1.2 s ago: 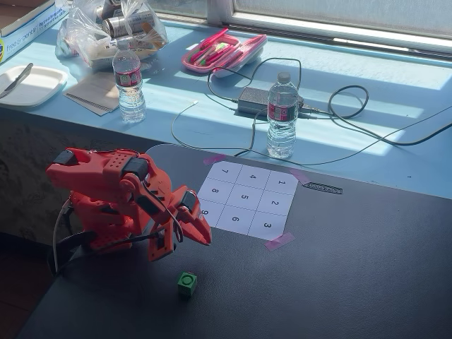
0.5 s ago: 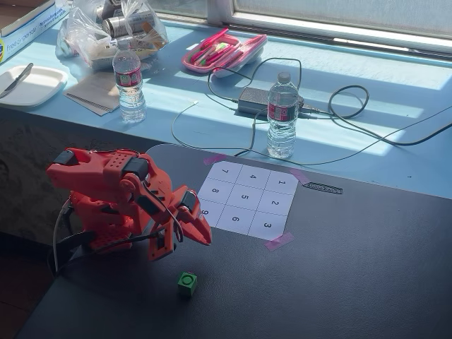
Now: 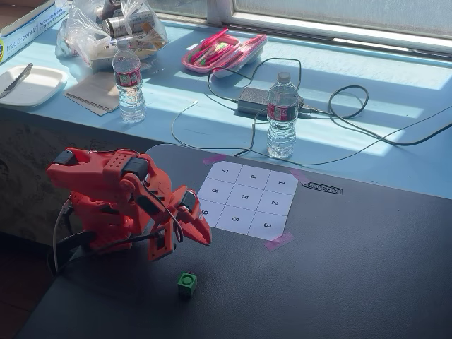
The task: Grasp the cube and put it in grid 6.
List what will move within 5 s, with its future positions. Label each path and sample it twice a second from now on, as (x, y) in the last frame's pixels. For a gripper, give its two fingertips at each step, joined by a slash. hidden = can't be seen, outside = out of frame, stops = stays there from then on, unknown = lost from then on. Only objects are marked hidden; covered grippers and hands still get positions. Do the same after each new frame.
green cube: (187, 284) (187, 284) (187, 284) (187, 284) (187, 284) (187, 284) (187, 284) (187, 284) (187, 282) (188, 279) (189, 275)
gripper: (213, 244)/(212, 244) (212, 244)/(212, 244) (209, 247)/(208, 247) (202, 243)/(195, 243) (197, 257)/(185, 252) (194, 270)/(176, 260) (187, 275)/(168, 259) (176, 284)/(158, 265) (178, 290)/(163, 274) (181, 289)/(166, 276) (182, 288)/(175, 283)

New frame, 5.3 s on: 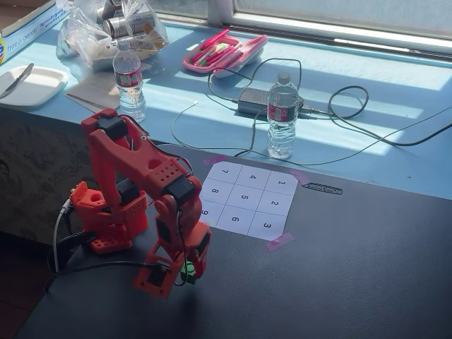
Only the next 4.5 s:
green cube: (189, 273) hidden hidden hidden (239, 206) (239, 208) (231, 214) stops
gripper: (192, 279)/(185, 274) (225, 246)/(217, 243) (244, 218)/(236, 217) (240, 206)/(231, 206) (241, 210)/(233, 209) (240, 212)/(230, 211) (241, 210)/(224, 209) (247, 206)/(245, 206) (232, 233)/(231, 233) (218, 251)/(217, 251)

